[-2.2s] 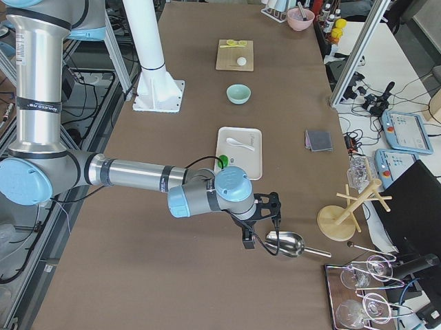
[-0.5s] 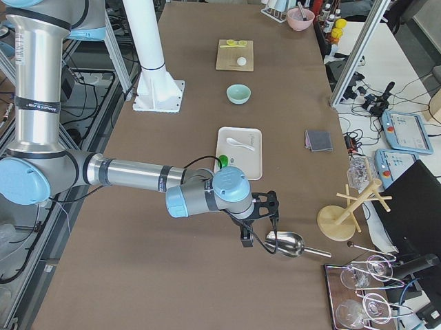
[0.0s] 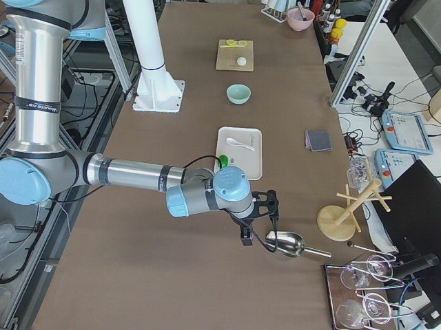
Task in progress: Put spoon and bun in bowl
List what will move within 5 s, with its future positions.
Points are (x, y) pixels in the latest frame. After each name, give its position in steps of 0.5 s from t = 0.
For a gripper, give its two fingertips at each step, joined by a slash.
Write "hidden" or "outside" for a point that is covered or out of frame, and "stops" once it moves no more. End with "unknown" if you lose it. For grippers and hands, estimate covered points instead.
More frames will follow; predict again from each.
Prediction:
white spoon: (240, 144) hidden hidden hidden (240, 144) (240, 144) (240, 144) (240, 144) (245, 125) (245, 114) (243, 105)
left gripper: (247, 245)/(247, 241) (248, 227)/(248, 223) (249, 208)/(249, 204) (249, 187)/(248, 184) (245, 160)/(245, 157) (243, 150)/(243, 146) (242, 148)/(242, 145) (241, 147)/(241, 144) (245, 126)/(245, 124) (244, 115)/(244, 113) (242, 106)/(242, 104)
right gripper: outside outside outside (253, 12)/(253, 10) (254, 27)/(254, 24) (254, 33)/(254, 30) (255, 33)/(255, 30) (255, 34)/(255, 31) (255, 34)/(255, 31) (252, 39)/(252, 36) (248, 46)/(248, 43)

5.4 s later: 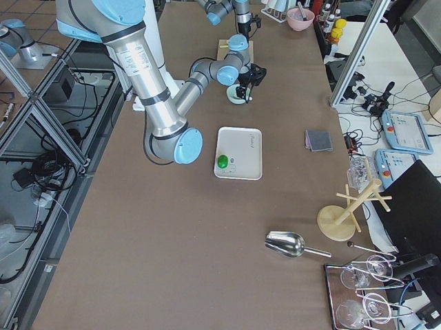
left gripper: (240, 98)/(240, 96) (242, 104)/(242, 101) (243, 111)/(243, 107) (245, 121)/(245, 118) (248, 134)/(247, 131) (251, 148)/(250, 145) (257, 167)/(256, 164) (262, 184)/(262, 180) (267, 199)/(267, 195) (272, 213)/(272, 209) (273, 216)/(272, 212)
right gripper: (245, 52)/(245, 48) (241, 55)/(241, 52) (238, 59)/(238, 56) (237, 64)/(237, 61) (237, 70)/(237, 67) (238, 75)/(238, 73) (248, 55)/(248, 52) outside outside outside outside

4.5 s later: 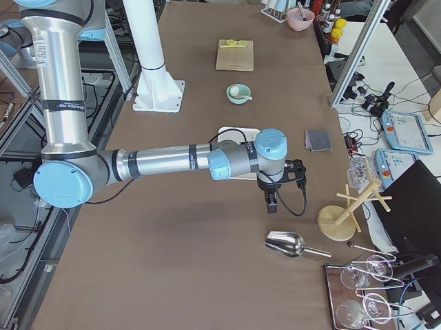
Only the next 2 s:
left gripper: (272, 213)/(271, 209) (273, 216)/(272, 212) (273, 218)/(273, 214) (272, 220)/(272, 216) (271, 222)/(271, 218)

